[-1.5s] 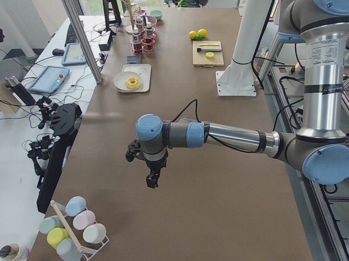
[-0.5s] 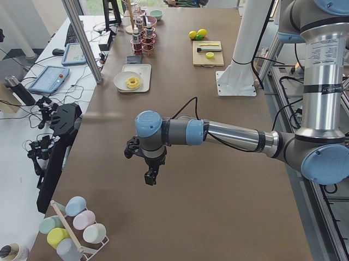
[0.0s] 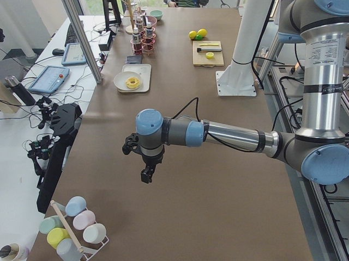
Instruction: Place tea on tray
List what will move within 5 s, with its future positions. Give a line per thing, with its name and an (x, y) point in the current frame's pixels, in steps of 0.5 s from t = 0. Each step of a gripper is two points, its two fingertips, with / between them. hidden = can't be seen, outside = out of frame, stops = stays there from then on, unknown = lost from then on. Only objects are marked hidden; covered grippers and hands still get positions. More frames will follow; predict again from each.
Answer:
robot's left gripper: (150, 180)/(159, 163) (150, 183)/(160, 165) (143, 171)/(153, 154) (136, 159)/(147, 142) (134, 154)/(145, 138) stops
robot's right gripper: (179, 7)/(181, 2) (179, 6)/(180, 1) (175, 3)/outside (167, 6)/(167, 2) (162, 17)/(161, 13) (157, 26)/(156, 20) (153, 28)/(153, 23) (152, 29)/(152, 24) stops

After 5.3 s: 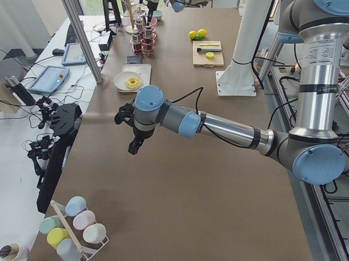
bottle of dark tea with white cap: (148, 36) (147, 30) (145, 27) (144, 25) (146, 30) (152, 43) (162, 55) (170, 66) (171, 68) (171, 71) (171, 72)
robot's right gripper: (149, 27)/(149, 24) (147, 20)/(147, 19) (144, 10)/(145, 9) (141, 6)/(142, 5) (141, 15)/(142, 13) (151, 30)/(152, 28) (161, 46)/(162, 44) (168, 54)/(169, 52) (170, 58)/(170, 55) (170, 59)/(170, 57) (168, 59)/(169, 52)

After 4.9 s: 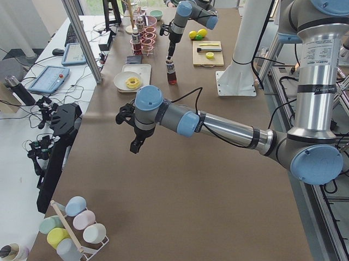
bottle of dark tea with white cap: (171, 72) hidden hidden (172, 71) (172, 71) (172, 71) (172, 71) (172, 71) (172, 70) (167, 63) (157, 54)
robot's left gripper: (137, 150)/(147, 135) (135, 134)/(145, 119) (142, 96)/(148, 83) (158, 68)/(161, 57) (167, 59)/(167, 49) (171, 61)/(172, 52) (171, 64)/(172, 55) (172, 64)/(172, 57) (171, 62)/(172, 59) (170, 54)/(170, 51) (156, 42)/(156, 39)
robot's right gripper: (169, 60)/(170, 53) (159, 46)/(160, 40) (157, 33)/(157, 27) (160, 23)/(159, 17) (165, 14)/(164, 9) stops

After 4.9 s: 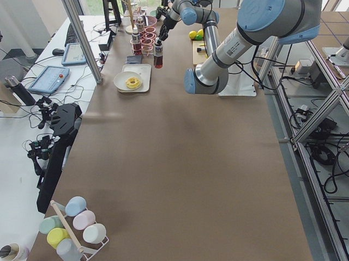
bottle of dark tea with white cap: (158, 54) (147, 54) (136, 53) (133, 56) (135, 59) (136, 60) stops
robot's left gripper: (158, 44)/(158, 41) (141, 37)/(141, 34) (133, 39)/(133, 37) (132, 47)/(132, 44) (134, 49)/(134, 46) (135, 49)/(135, 46) (135, 47)/(136, 42) (134, 40)/(135, 31) (140, 62)/(143, 53) (137, 97)/(144, 88) (124, 153)/(138, 140)
robot's right gripper: (166, 12)/(164, 7) (168, 11)/(167, 6) (172, 10)/(172, 6) (173, 11)/(173, 7) (174, 11)/(174, 7) (174, 11)/(174, 7) (174, 11)/(174, 6) (174, 11)/(174, 6) (175, 11)/(175, 7) stops

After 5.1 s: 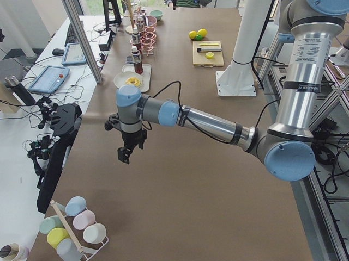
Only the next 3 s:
robot's left gripper: (127, 161)/(140, 147) (146, 191)/(156, 174) (149, 197)/(158, 180) (149, 198)/(159, 180) (152, 200)/(161, 182) stops

